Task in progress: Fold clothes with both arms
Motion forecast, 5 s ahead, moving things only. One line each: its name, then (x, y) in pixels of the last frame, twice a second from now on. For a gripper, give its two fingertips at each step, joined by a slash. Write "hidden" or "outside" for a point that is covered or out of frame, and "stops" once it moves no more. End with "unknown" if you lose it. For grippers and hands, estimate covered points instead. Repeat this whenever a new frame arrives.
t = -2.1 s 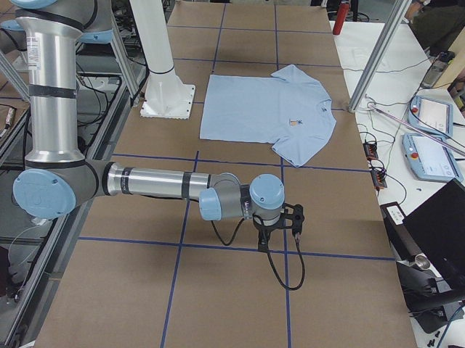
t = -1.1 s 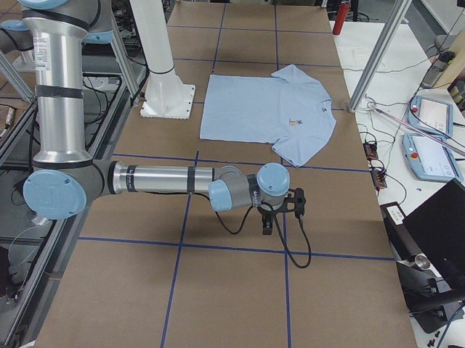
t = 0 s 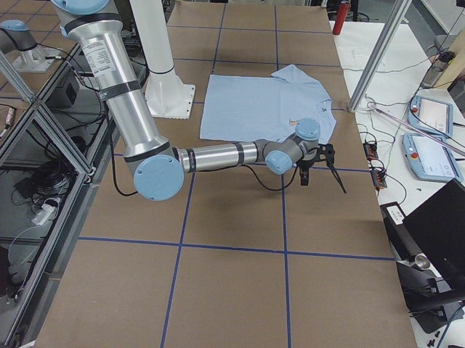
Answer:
robot's left gripper: outside/(263, 1) outside/(261, 1) outside/(261, 1) outside/(261, 1) outside/(260, 1) outside/(259, 1) outside/(260, 2) (274, 10)/(270, 13) (282, 37)/(281, 41) (290, 51)/(291, 57) (291, 59)/(293, 65)
robot's right gripper: (302, 166)/(303, 184) (303, 156)/(302, 172) (297, 155)/(296, 170) (301, 158)/(300, 170) (300, 165)/(300, 166) (297, 131)/(296, 132) (299, 110)/(299, 110) (292, 93)/(289, 101) (267, 95)/(262, 110) (260, 99)/(254, 116) (259, 101)/(253, 118)

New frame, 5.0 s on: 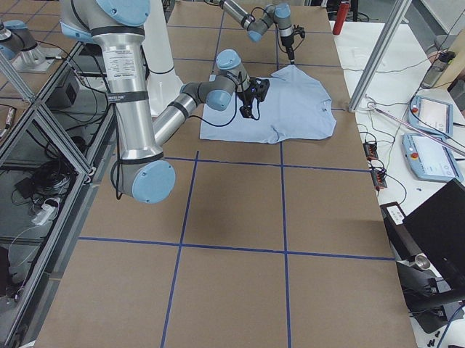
robot's left gripper: (291, 59)/(293, 64) (291, 63)/(293, 67) (292, 66)/(292, 66) (294, 67)/(294, 67) (289, 85)/(289, 85) (293, 90)/(293, 90) (292, 89)/(293, 89) (274, 78)/(278, 79) (264, 66)/(268, 67) stops
robot's right gripper: (259, 101)/(253, 117) (259, 102)/(252, 118) (259, 102)/(252, 119) (258, 102)/(252, 119) (258, 104)/(252, 120) (257, 105)/(251, 121) (258, 104)/(251, 121) (250, 106)/(244, 122) (225, 114)/(216, 127) (212, 125)/(202, 137) (209, 131)/(200, 141)

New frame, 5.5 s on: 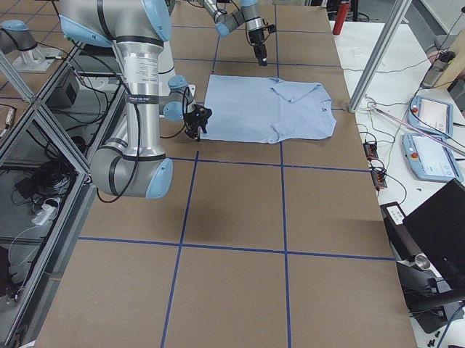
light blue t-shirt: (266, 110) (266, 110) (267, 110) (267, 109) (267, 109) (267, 109) (265, 108) (261, 107) (265, 108) (274, 108) (283, 109)
robot's left gripper: (262, 66)/(266, 66) (261, 67)/(264, 67) (244, 70)/(247, 72) (216, 72)/(219, 77) (210, 73)/(213, 78) (211, 77)/(211, 77) (211, 74)/(211, 74) (203, 62)/(203, 62) (233, 62)/(233, 62) (275, 61)/(275, 61) (294, 64)/(294, 64)
robot's right gripper: (205, 133)/(198, 141) (203, 136)/(202, 137) (203, 132)/(203, 132) (204, 129)/(203, 129) (204, 128)/(203, 129) (204, 129)/(203, 129) (204, 128)/(204, 128) (196, 121)/(196, 121) (234, 114)/(234, 114) (277, 126)/(277, 126) (301, 132)/(301, 132)

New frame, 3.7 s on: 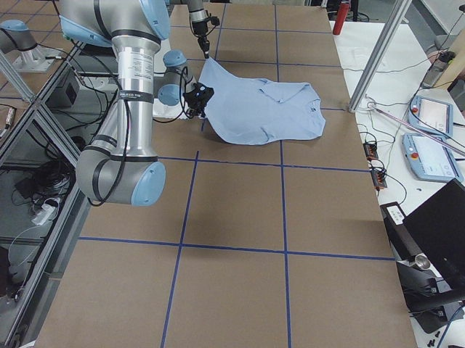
light blue t-shirt: (259, 108) (268, 108) (277, 109) (285, 109) stops
robot's left gripper: (208, 59)/(208, 59) (252, 64)/(252, 64) (284, 61)/(284, 61) (297, 68)/(297, 68) (299, 73)/(299, 74) (300, 74)/(300, 75) (298, 72)/(299, 73) (293, 69)/(294, 69) (292, 66)/(293, 67) stops
robot's right gripper: (204, 117)/(204, 117) (253, 117)/(253, 118) (288, 129)/(288, 129) (306, 133)/(306, 133) (313, 135)/(313, 135) (314, 138)/(313, 138) (311, 134)/(309, 139) (285, 130)/(279, 141) (265, 131)/(254, 144) (263, 134)/(254, 145) (265, 138)/(258, 146)

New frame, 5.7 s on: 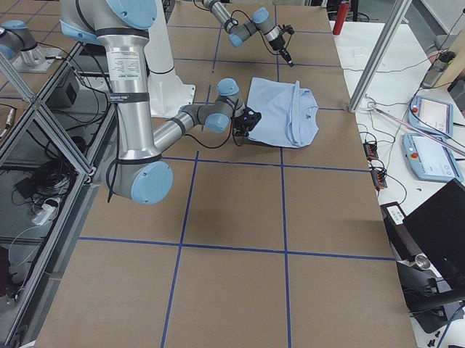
light blue t-shirt: (282, 113) (259, 120) (237, 127) (231, 129) (231, 129) (231, 129) (231, 129) (232, 129) (234, 128) (236, 127) (255, 111)
robot's left gripper: (292, 65)/(293, 66) (291, 65)/(292, 66) (279, 69)/(280, 70) (244, 78)/(247, 80) (234, 85)/(237, 88) (236, 87)/(238, 90) (237, 89)/(239, 92) (238, 91)/(239, 93) (243, 90)/(243, 90) (249, 87)/(249, 87) (282, 77)/(282, 77)
robot's right gripper: (248, 136)/(247, 136) (195, 122)/(195, 122) (189, 126)/(183, 134) (224, 123)/(212, 136) (239, 128)/(227, 142) (239, 132)/(228, 145) (239, 134)/(228, 147) (239, 135)/(228, 148) (240, 136)/(228, 149) (240, 136)/(229, 149) (248, 127)/(237, 141)

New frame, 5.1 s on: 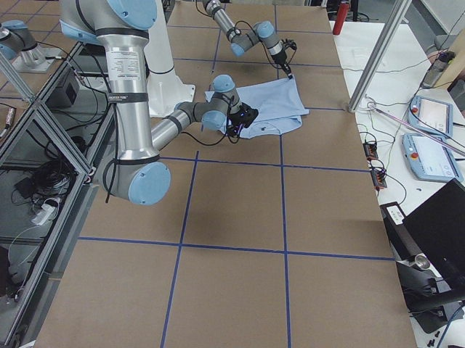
light blue t-shirt: (259, 108) (265, 107) (270, 107) stops
robot's left gripper: (290, 78)/(290, 78) (310, 82)/(310, 82) (302, 76)/(304, 77) (297, 76)/(299, 77) (294, 79)/(296, 80) (294, 79)/(295, 80) (293, 79)/(295, 80) (292, 79)/(294, 80) stops
robot's right gripper: (249, 124)/(238, 138) (252, 109)/(242, 123) (251, 102)/(242, 116) (241, 103)/(237, 115) (237, 100)/(239, 108) (236, 104)/(239, 111) (236, 113)/(239, 119) (236, 122)/(240, 128) (234, 134)/(238, 141) (242, 120)/(246, 127) (257, 115)/(259, 120)

